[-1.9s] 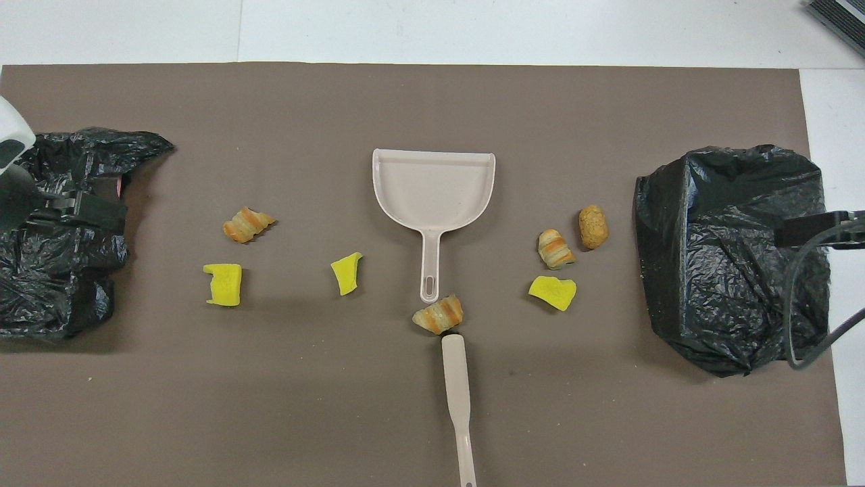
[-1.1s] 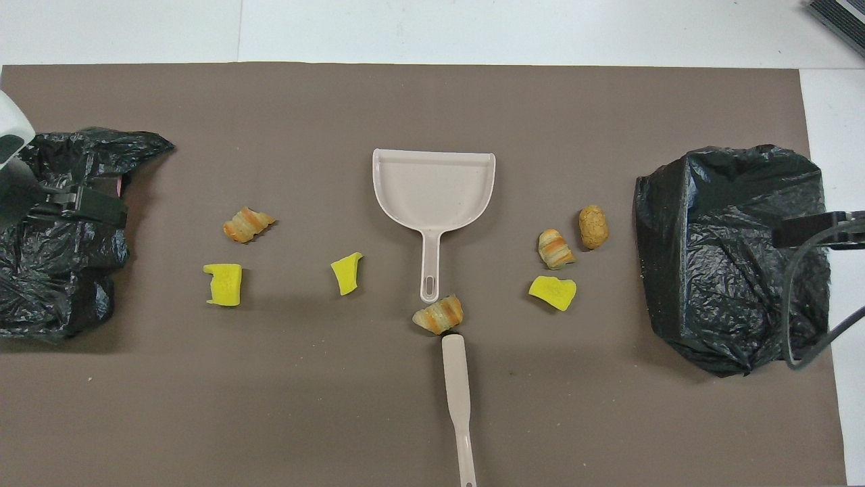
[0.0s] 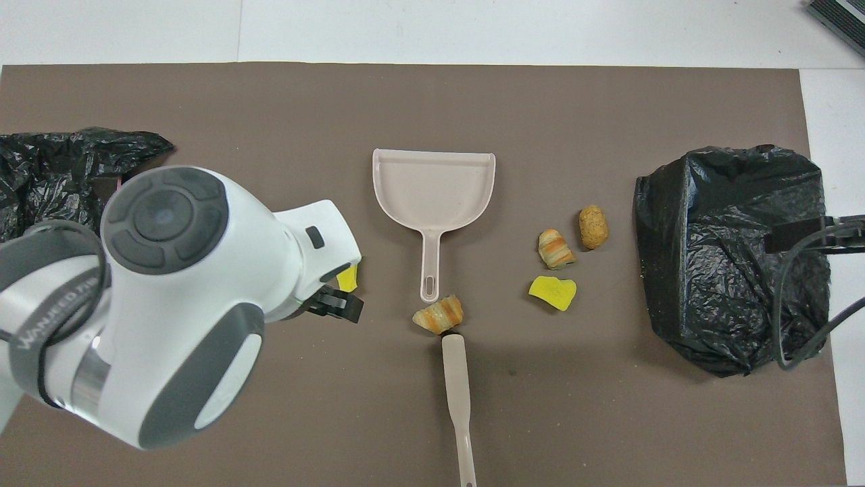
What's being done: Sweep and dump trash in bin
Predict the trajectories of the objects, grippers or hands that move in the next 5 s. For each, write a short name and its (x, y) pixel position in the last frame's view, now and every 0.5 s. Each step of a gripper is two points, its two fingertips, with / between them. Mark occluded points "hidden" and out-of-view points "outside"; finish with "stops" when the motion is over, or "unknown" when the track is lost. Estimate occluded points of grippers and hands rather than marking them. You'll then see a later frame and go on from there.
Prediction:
beige hand brush: (459, 411) (459, 411) (459, 411) (459, 411) (462, 411) (467, 411) (426, 403) (352, 371) (280, 346) (228, 320) (207, 298)
notched yellow sponge piece: hidden (223, 283) (223, 283) (223, 283) (223, 283) (223, 283) (223, 283) (223, 283) (223, 282) (210, 267) (202, 255)
robot's left gripper: (339, 307)/(276, 288) (417, 373)/(355, 360) (493, 460)/(438, 449) (495, 471)/(444, 461) (491, 461)/(446, 455) (476, 457)/(461, 455) (433, 450)/(418, 451) (376, 412)/(360, 417) (309, 375)/(294, 384) (238, 342)/(223, 349) (218, 332)/(202, 337)
robot's right gripper: (848, 241)/(770, 242) (844, 244)/(767, 244) (828, 251)/(755, 258) (812, 259)/(741, 266) (804, 261)/(734, 269) (804, 261)/(734, 269) (794, 261)/(725, 269) (672, 267)/(604, 264) (535, 244)/(478, 233) (474, 260)/(421, 252) (455, 279)/(406, 273)

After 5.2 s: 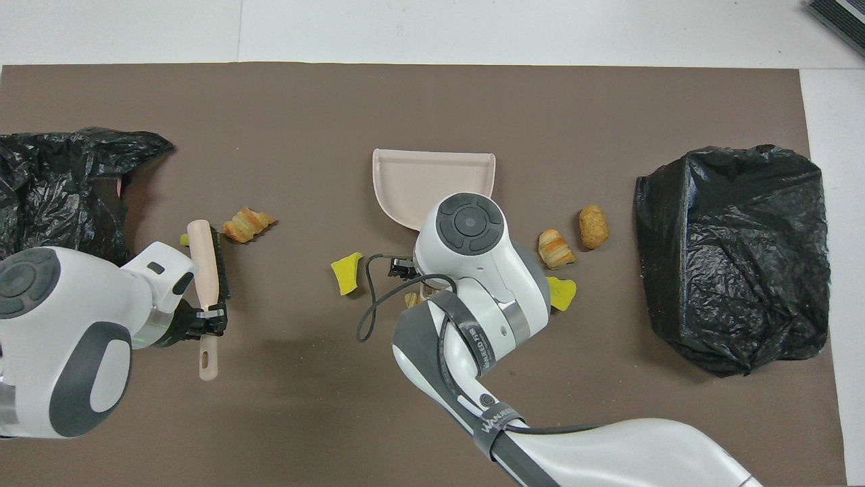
beige dustpan: (432, 198) (435, 199) (473, 187) (480, 208) (474, 235) (486, 263) (525, 287) (512, 310) (483, 304) (461, 306) (450, 312)
beige hand brush: (207, 289) (205, 276) (197, 252) (180, 246) (157, 232) (180, 226) (234, 254) (253, 284) (281, 302) (335, 325) (378, 344)
striped croissant piece: (247, 225) (258, 221) (258, 221) (258, 221) (258, 221) (258, 221) (284, 229) (299, 245) (324, 262) (373, 284) (423, 287)
notched yellow sponge piece: (200, 250) (220, 229) (216, 221) (215, 221) (214, 221) (217, 222) (260, 256) (280, 286) (310, 304) (362, 332) (399, 338)
yellow sponge wedge: (346, 272) (346, 272) (346, 272) (346, 272) (346, 272) (346, 272) (346, 272) (346, 272) (355, 277) (393, 309) (425, 323)
striped bread roll: (428, 311) (428, 311) (428, 311) (428, 311) (428, 311) (428, 311) (428, 311) (428, 311) (411, 312) (418, 333) (430, 350)
robot's left gripper: (217, 328)/(202, 332) (209, 315)/(195, 318) (199, 294)/(184, 295) (193, 293)/(178, 294) (156, 270)/(140, 270) (183, 264)/(168, 263) (232, 291)/(218, 288) (246, 324)/(233, 319) (275, 338)/(261, 334) (332, 364)/(318, 362) (384, 386)/(369, 385)
robot's right gripper: (452, 279)/(406, 275) (437, 278)/(420, 276) (478, 272)/(459, 270) (519, 291)/(500, 296) (558, 289)/(545, 304) (591, 286)/(585, 304) (632, 271)/(633, 290) (603, 298)/(603, 316) (576, 301)/(575, 319) (552, 311)/(549, 329) (537, 319)/(534, 337)

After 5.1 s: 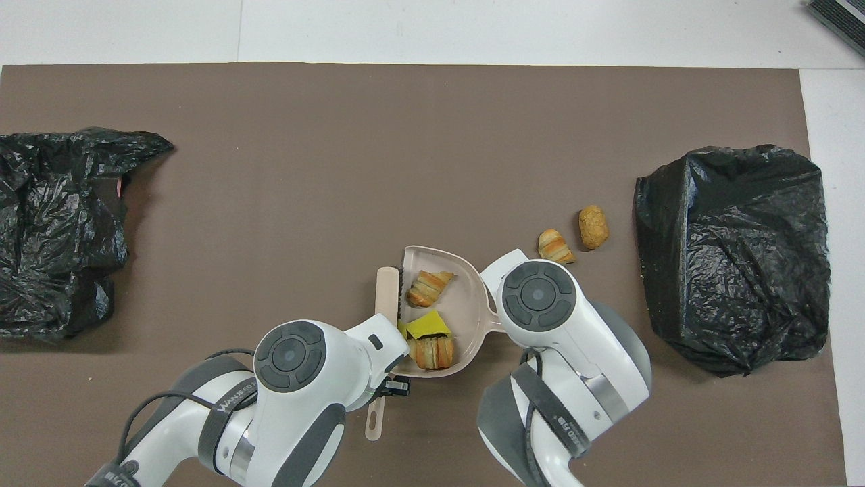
beige dustpan: (449, 313) (449, 313) (449, 313) (449, 313) (449, 313) (449, 313) (449, 313) (449, 311) (450, 300) (516, 249) (659, 201)
beige hand brush: (383, 346) (405, 338) (392, 323) (384, 311) (415, 314) (417, 324) (391, 339) (344, 332) (317, 320) (320, 325) (356, 352)
striped croissant piece: (428, 287) (431, 286) (428, 285) (428, 285) (428, 285) (428, 285) (427, 285) (428, 284) (433, 272) (496, 216) (636, 163)
notched yellow sponge piece: (403, 338) (422, 342) (412, 329) (403, 307) (434, 319) (440, 324) (423, 320) (399, 330) (402, 318) (463, 268) (605, 227)
yellow sponge wedge: (428, 325) (443, 307) (445, 302) (445, 302) (446, 300) (447, 300) (447, 301) (448, 300) (453, 289) (518, 239) (660, 191)
striped bread roll: (431, 352) (453, 333) (453, 329) (453, 329) (453, 329) (453, 329) (453, 329) (453, 327) (457, 315) (522, 270) (663, 228)
robot's left gripper: (387, 386)/(373, 385) (419, 383)/(405, 383) (405, 366)/(391, 368) (403, 352)/(389, 357) (441, 351)/(428, 358) (451, 354)/(440, 364) (420, 373)/(408, 381) (363, 367)/(349, 372) (331, 356)/(316, 359) (326, 359)/(312, 361) (363, 390)/(348, 390)
robot's right gripper: (537, 319)/(534, 337) (536, 319)/(533, 337) (535, 319)/(532, 337) (535, 319)/(532, 336) (535, 318)/(532, 336) (535, 318)/(532, 336) (535, 318)/(532, 336) (535, 318)/(532, 336) (536, 315)/(533, 333) (605, 260)/(600, 280) (776, 230)/(770, 251)

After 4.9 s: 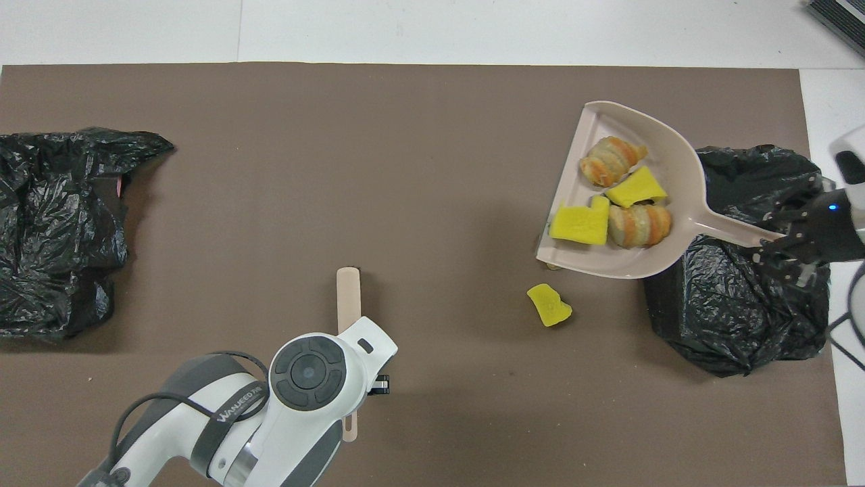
beige dustpan: (635, 198) (769, 215) (820, 241) (807, 246) (809, 250) (831, 250) (842, 256) (704, 225) (573, 191) (454, 143) (411, 144)
beige hand brush: (349, 346) (388, 377) stops
striped croissant piece: (612, 160) (745, 181) (803, 211) (762, 226) (700, 246) (700, 246) (700, 246) hidden hidden (700, 246) (700, 246)
notched yellow sponge piece: (581, 222) (718, 249) (797, 283) (778, 295) (738, 314) (737, 314) (743, 308) (743, 308) hidden (743, 308) (743, 308)
yellow sponge wedge: (637, 188) (771, 207) (834, 227) (797, 234) (727, 262) (729, 261) (730, 256) hidden hidden (730, 256) (730, 256)
striped bread roll: (639, 225) (775, 242) (841, 258) (814, 260) (752, 273) (752, 273) (754, 264) (754, 264) hidden (754, 264) (754, 264)
robot's left gripper: (357, 385)/(342, 386) (398, 419)/(383, 421) (401, 421)/(384, 424) (404, 407)/(353, 418) (359, 357)/(303, 366) (276, 298)/(219, 301) (170, 246)/(107, 246) (99, 237)/(29, 245) stops
robot's right gripper: (749, 229)/(743, 250) outside outside outside outside outside outside (849, 270)/(835, 294) (639, 287)/(617, 298) (492, 232)/(473, 239) (440, 231)/(423, 236)

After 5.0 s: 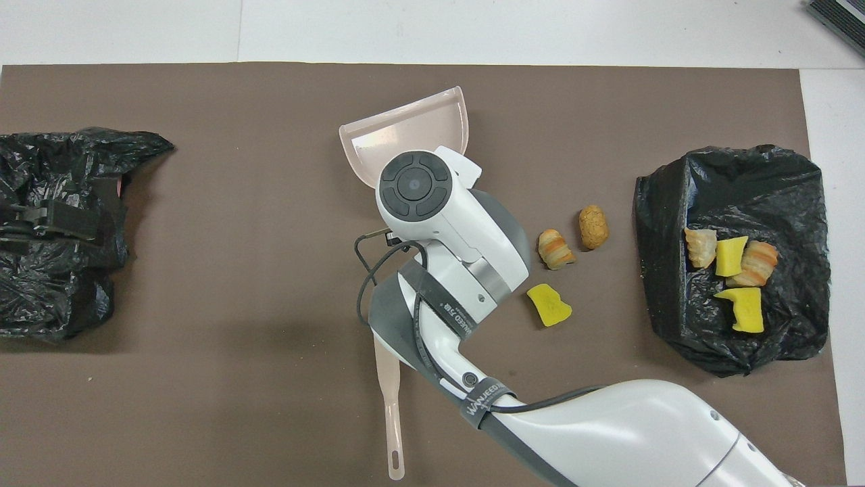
beige dustpan: (411, 143) (410, 155) (409, 166) stops
beige hand brush: (389, 383) (389, 383) (389, 383) (389, 383) (389, 383) (389, 383) (389, 383) (390, 383) (395, 381) (474, 369) (602, 313)
robot's left gripper: (95, 237)/(23, 246) (97, 241)/(26, 240) (85, 241)/(11, 238) (81, 240)/(7, 238) (80, 240)/(6, 238) (80, 240)/(6, 238) (80, 240)/(6, 237) (104, 240)/(30, 234) (138, 240)/(68, 229) (240, 216)/(177, 203) (351, 220)/(294, 213)
robot's right gripper: (441, 231)/(423, 236) (437, 235)/(420, 239) (437, 241)/(417, 245) (469, 237)/(411, 246) (442, 346)/(383, 366) (439, 387)/(387, 406) (421, 404)/(371, 420) (416, 418)/(369, 434) (402, 420)/(388, 424) (470, 413)/(454, 416) (631, 351)/(614, 353)

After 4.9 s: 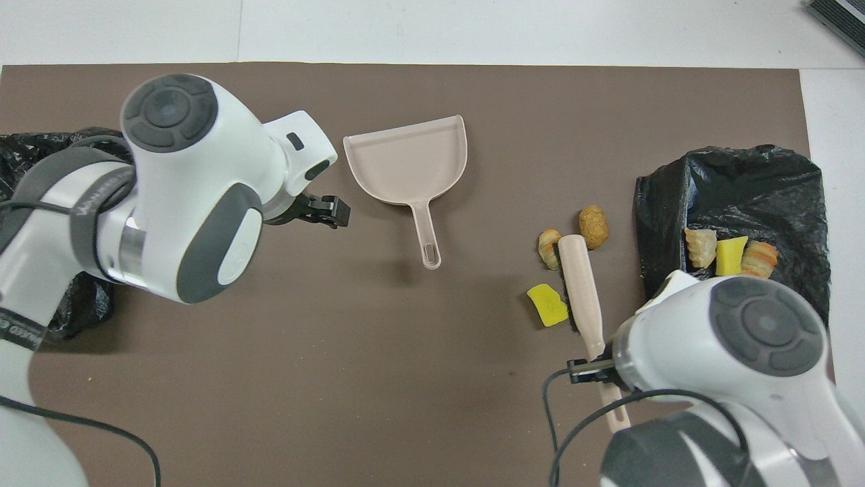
beige dustpan: (409, 168) (409, 168) (410, 168) (422, 168) (422, 169) (413, 164) (370, 161) (359, 193) (392, 257) (400, 265) (411, 272)
beige hand brush: (592, 326) (649, 254) (643, 248) (580, 276) (637, 263) (640, 311) (580, 310) (549, 303) (582, 288) (518, 318) (449, 326)
curved yellow sponge piece: (549, 304) (549, 304) (549, 304) (549, 304) (549, 304) (548, 304) (530, 301) (509, 299) (498, 298) (485, 299) (417, 310)
small striped croissant piece: (554, 249) (554, 249) (554, 249) (528, 258) (514, 264) (514, 264) (507, 263) (492, 261) (483, 260) (463, 263) (401, 277)
brown nugget: (592, 226) (592, 226) (592, 226) (547, 246) (541, 252) (542, 252) (532, 251) (520, 249) (510, 248) (487, 251) (423, 260)
robot's left gripper: (332, 220)/(275, 211) (417, 219)/(365, 217) (451, 226)/(401, 226) (436, 230)/(419, 231) (442, 230)/(406, 232) (419, 223)/(402, 222) (318, 200)/(304, 190) (277, 217)/(273, 200) (315, 253)/(317, 235) (323, 268)/(323, 251) (335, 281)/(335, 264)
robot's right gripper: (608, 370)/(590, 373) (671, 289)/(655, 294) (657, 278)/(642, 283) (598, 306)/(584, 311) (655, 302)/(638, 304) (654, 349)/(637, 350) (582, 354)/(567, 354) (541, 351)/(526, 351) (591, 332)/(576, 332) (535, 356)/(521, 358) (459, 372)/(445, 373)

